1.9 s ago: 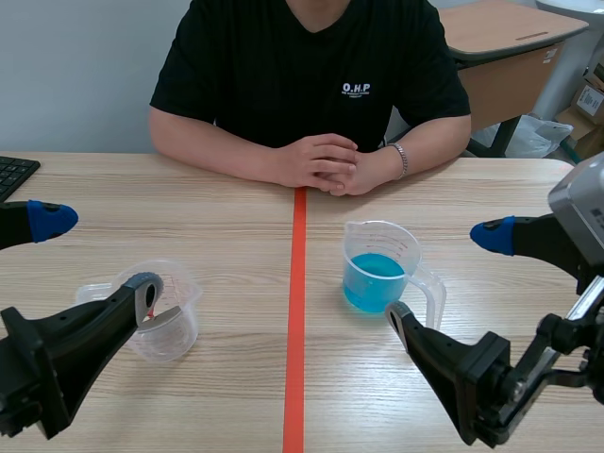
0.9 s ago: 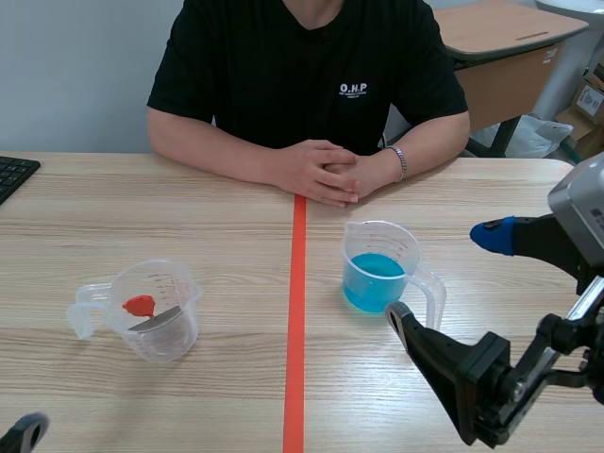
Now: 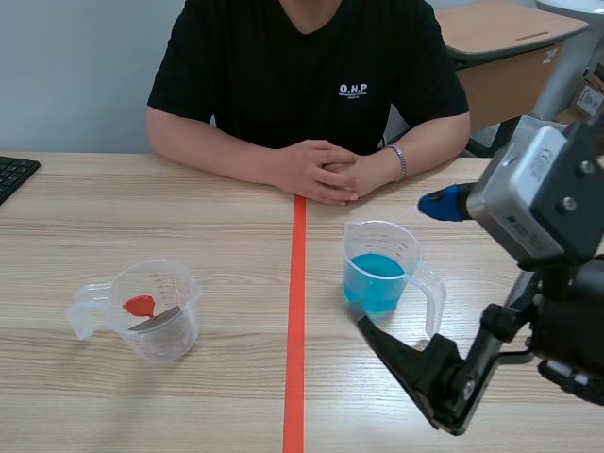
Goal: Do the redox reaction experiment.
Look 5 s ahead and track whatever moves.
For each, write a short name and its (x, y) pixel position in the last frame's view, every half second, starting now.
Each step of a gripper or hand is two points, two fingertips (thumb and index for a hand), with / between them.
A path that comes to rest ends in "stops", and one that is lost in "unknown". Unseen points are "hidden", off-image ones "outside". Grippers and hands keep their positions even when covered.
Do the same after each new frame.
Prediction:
metal plate with red clip: (152, 318) (152, 318) (152, 318) (152, 315) (154, 308) (153, 294) (150, 274) (199, 214) (261, 143) (358, 138) (420, 150)
robot's right gripper: (351, 311)/(417, 215) (232, 343)/(289, 214) (184, 358)/(221, 234) (128, 341)/(161, 223) (135, 309)/(154, 235) (143, 273)/(145, 264) (122, 246)/(123, 243) (113, 136)/(114, 132) (229, 43)/(230, 39) (397, 53)/(399, 50) (441, 67)/(442, 64)

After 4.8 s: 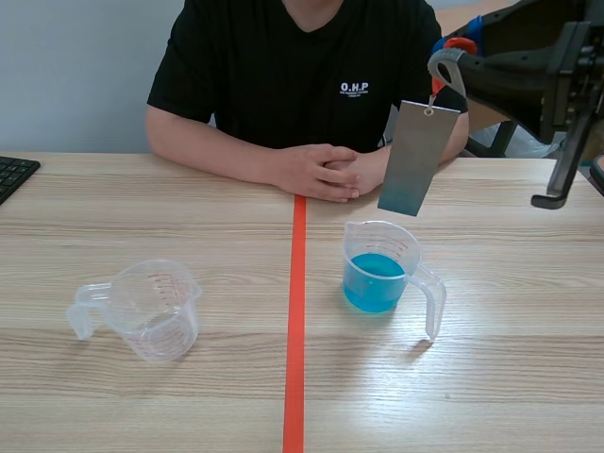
metal plate with red clip: (422, 145) (416, 157) (401, 167) (404, 165) (403, 164) stops
robot's left gripper: outside outside outside outside (79, 251)/(79, 251) (225, 214)/(225, 214) (278, 226)/(278, 226) (320, 219)/(320, 219) (328, 218)/(328, 218) (328, 218)/(328, 218) (331, 223)/(331, 223)
robot's right gripper: (440, 66)/(442, 62) (439, 76)/(440, 73) (426, 87)/(428, 84) (426, 84)/(427, 81) stops

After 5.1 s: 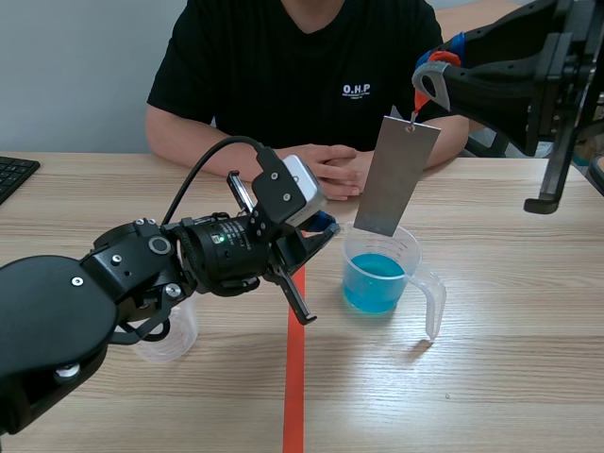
metal plate with red clip: (400, 161) (405, 167) (412, 166) (419, 165) (412, 179) (406, 193) (399, 207) (380, 235) (381, 234) (381, 234) (386, 219)
hand on the left: (335, 148)/(357, 153) (335, 148)/(356, 153) (334, 150)/(356, 158) (333, 151)/(357, 163) (333, 151)/(357, 163) (333, 150)/(358, 163) (332, 150)/(359, 162) (335, 152)/(361, 163) stops
robot's left gripper: (330, 223)/(330, 223) (233, 233)/(233, 233) (8, 290)/(8, 290) outside outside outside stops
robot's right gripper: (425, 80)/(426, 77) (426, 86)/(427, 83) (428, 90)/(430, 87) (443, 81)/(444, 79) (437, 84)/(439, 82) (431, 102)/(432, 100) (409, 142)/(411, 141) (382, 179)/(383, 177) (384, 179)/(385, 177) (384, 179)/(385, 177) (404, 163)/(405, 162)

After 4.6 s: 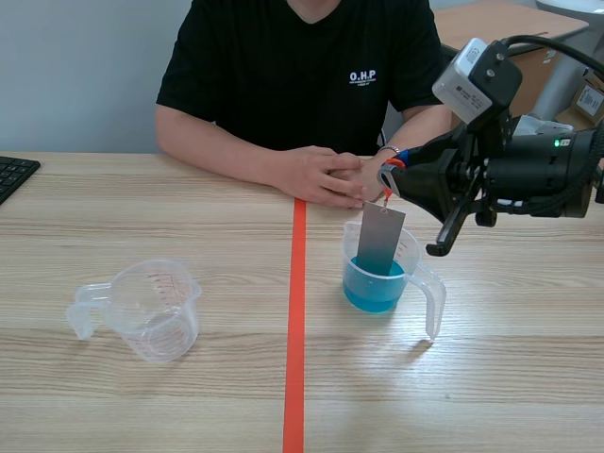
metal plate with red clip: (381, 234) (388, 215) (392, 198) (392, 186) (404, 168) (404, 166) (403, 163) stops
robot's left gripper: outside outside outside outside outside outside (78, 247)/(78, 247) (212, 230)/(212, 230) (269, 235)/(269, 235) (301, 231)/(301, 231) (328, 219)/(328, 219)
robot's right gripper: (384, 179)/(385, 177) (405, 165)/(406, 163) (402, 123)/(403, 121) (409, 99)/(411, 97) (427, 73)/(428, 71) (426, 72)/(428, 70) stops

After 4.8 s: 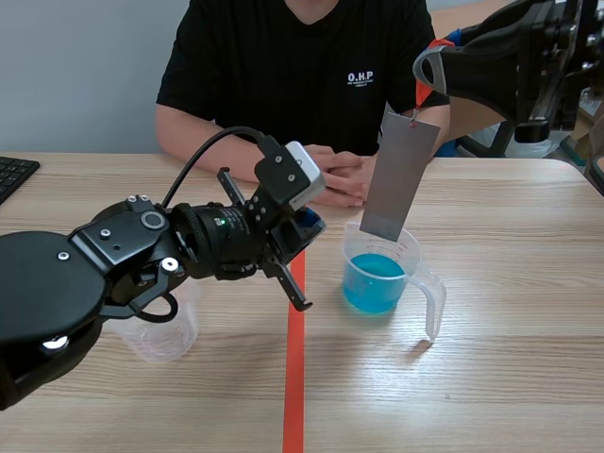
metal plate with red clip: (401, 161) (401, 161) (401, 161) (401, 162) (402, 162) (406, 165) (407, 184) (390, 211) (379, 232) stops
robot's left gripper: (317, 221)/(317, 221) (338, 228)/(338, 228) (337, 225)/(337, 225) (337, 225)/(337, 225) (264, 225)/(264, 225) (69, 285)/(69, 285) outside outside stops
robot's right gripper: (425, 68)/(426, 67) (425, 68)/(426, 67) (425, 68)/(426, 67) (425, 68)/(426, 67) (425, 69)/(426, 67) (426, 71)/(427, 69) (427, 98)/(428, 96) (397, 145)/(399, 143) (382, 175)/(383, 173) stops

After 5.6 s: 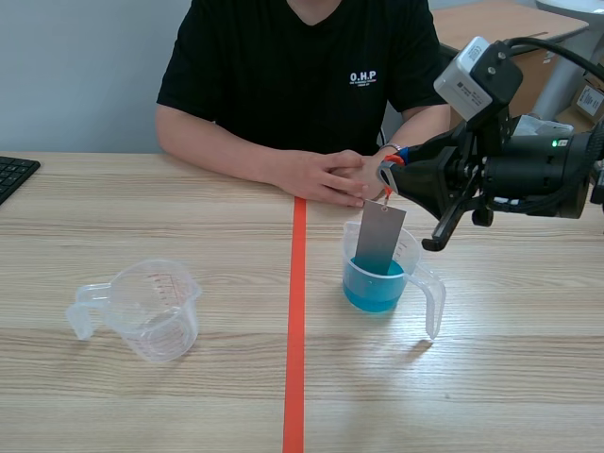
metal plate with red clip: (380, 233) (383, 232) (386, 219) (390, 192) (399, 173) (408, 154) (419, 141) stops
robot's left gripper: outside outside outside outside outside outside outside (97, 233)/(97, 233) (210, 209)/(210, 209) (282, 216)/(282, 216) (318, 217)/(318, 217)
robot's right gripper: (383, 176)/(384, 174) (383, 176)/(384, 174) (397, 146)/(398, 145) (392, 111)/(394, 110) (410, 77)/(412, 75) (425, 56)/(427, 54) (442, 37)/(444, 36) stops

